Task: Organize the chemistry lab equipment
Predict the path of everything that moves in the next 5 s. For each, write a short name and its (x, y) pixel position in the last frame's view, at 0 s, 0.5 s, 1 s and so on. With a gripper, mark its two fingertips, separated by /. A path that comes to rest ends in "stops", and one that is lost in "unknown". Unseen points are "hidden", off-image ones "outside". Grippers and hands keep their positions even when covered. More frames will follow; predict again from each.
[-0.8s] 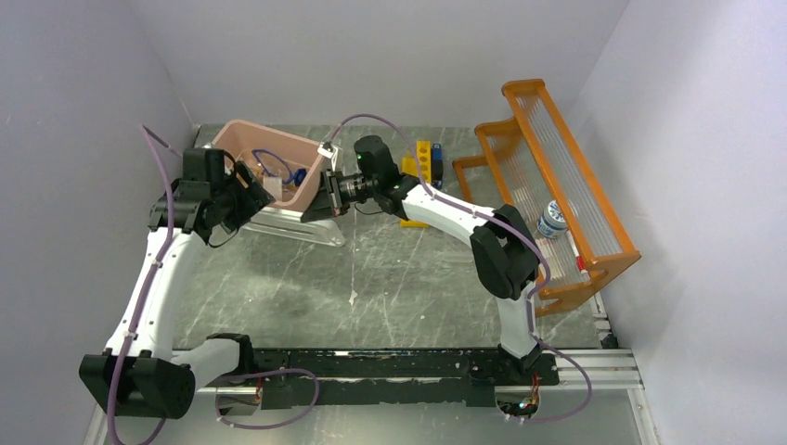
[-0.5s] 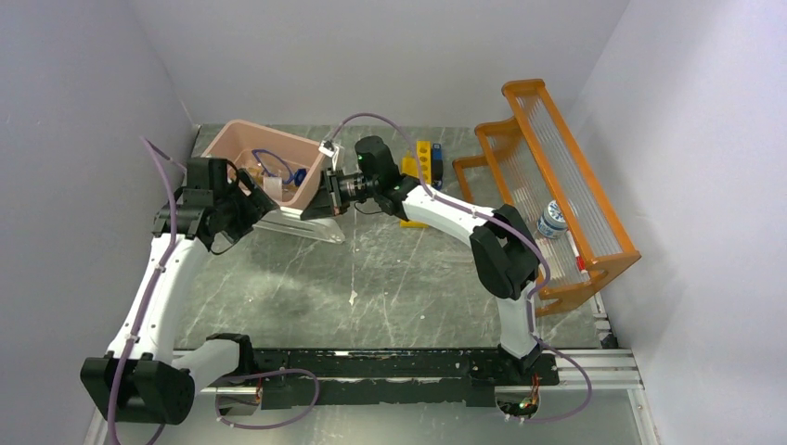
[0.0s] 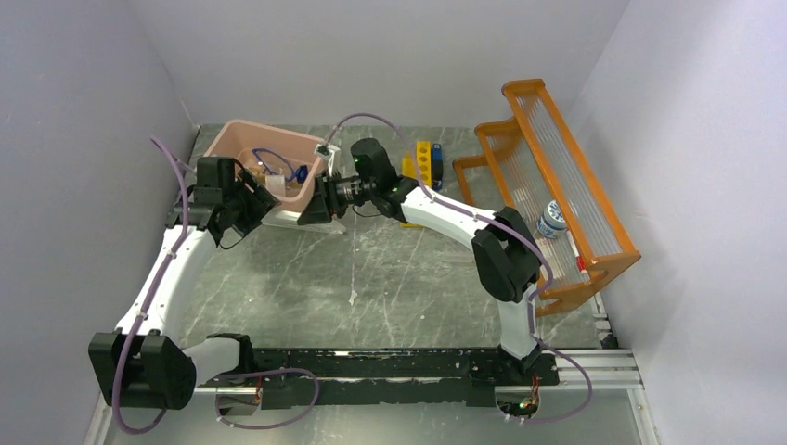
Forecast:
white plastic lid: (295, 216) (297, 215) (294, 216) (294, 194) (319, 148) (338, 119) (337, 126) (318, 148) (299, 168) (296, 173) (303, 175)
pink plastic bin: (266, 167) (269, 166) (271, 164) (270, 165) (267, 168) (271, 170) (290, 181) (295, 188) stops
robot's left gripper: (260, 220)/(278, 202) (264, 216)/(279, 201) (263, 206)/(278, 191) (244, 186)/(266, 165) (213, 163)/(237, 141) (254, 197)/(272, 182) (268, 200)/(277, 192) (272, 225)/(286, 211) (225, 206)/(243, 191) (223, 197)/(243, 181) (237, 200)/(256, 184)
robot's right gripper: (299, 221)/(304, 217) (329, 238)/(338, 221) (325, 222)/(326, 218) (327, 218)/(328, 216) (366, 166)/(366, 165) (380, 140)/(381, 140) (380, 140)/(380, 140) (355, 165)/(356, 166) (338, 173)/(338, 174) (332, 178)/(334, 185) (337, 184)/(343, 198)

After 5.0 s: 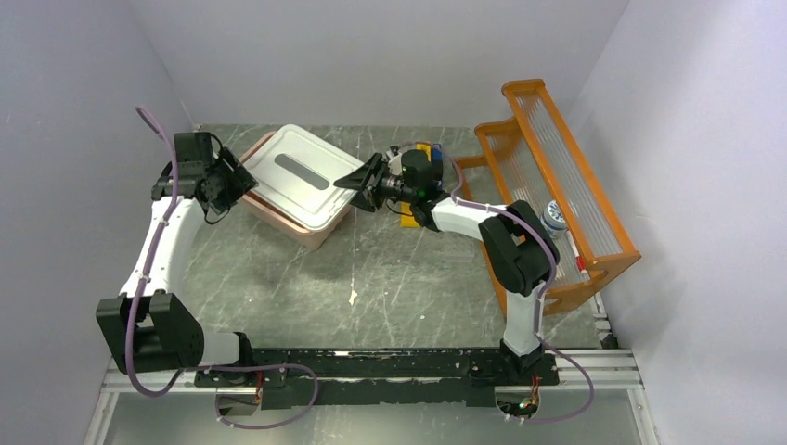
white plastic lid: (303, 175) (304, 176) (300, 176) (293, 177) (287, 179) (284, 181) (284, 177) (284, 172) stops
robot's left gripper: (236, 200)/(255, 183) (244, 200)/(266, 182) (246, 204)/(269, 185) (242, 208)/(263, 191) (240, 207)/(251, 196) (224, 210)/(245, 190) (233, 198)/(247, 185) (234, 189)/(253, 173) (245, 165)/(274, 156) (229, 190)/(265, 180) (191, 217)/(233, 203)
robot's right gripper: (336, 184)/(342, 197) (344, 196)/(354, 208) (338, 195)/(346, 204) (329, 198)/(337, 206) (326, 197)/(336, 206) (329, 188)/(344, 195) (341, 184)/(350, 185) (340, 178)/(352, 179) (395, 159)/(429, 159) (462, 190)/(504, 196) (467, 196)/(510, 198)

